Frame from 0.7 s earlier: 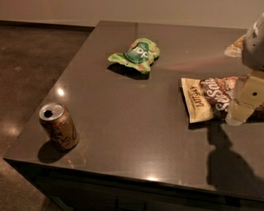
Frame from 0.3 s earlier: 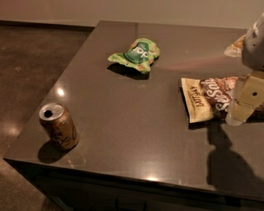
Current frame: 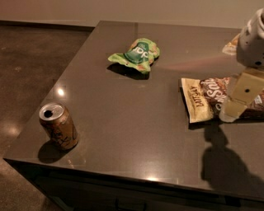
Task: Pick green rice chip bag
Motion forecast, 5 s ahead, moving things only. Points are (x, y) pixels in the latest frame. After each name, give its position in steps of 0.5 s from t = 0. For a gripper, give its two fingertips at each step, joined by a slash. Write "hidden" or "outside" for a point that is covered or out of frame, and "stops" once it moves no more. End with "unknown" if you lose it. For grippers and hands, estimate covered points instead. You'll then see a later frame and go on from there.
robot gripper: (225, 120)/(224, 52) (192, 104)/(208, 52) (172, 92)/(200, 51) (158, 82)/(195, 49) (144, 72)/(191, 47) (140, 68)/(186, 49) (137, 67)/(183, 49) (132, 64)/(179, 49) (123, 57)/(172, 47) (119, 52)/(168, 49) (118, 52)/(166, 51)

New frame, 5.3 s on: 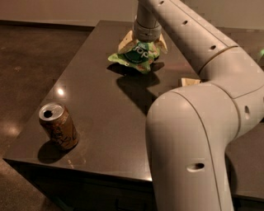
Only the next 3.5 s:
green rice chip bag: (137, 56) (138, 56) (138, 56) (137, 55) (134, 50) (129, 42) (126, 36) (125, 32)
robot gripper: (119, 53)/(166, 53) (123, 54)/(160, 54) (127, 55)/(154, 55) (129, 54)/(148, 54) (127, 50)/(144, 49) (123, 42)/(139, 40) (120, 36)/(137, 33) (118, 31)/(135, 28)

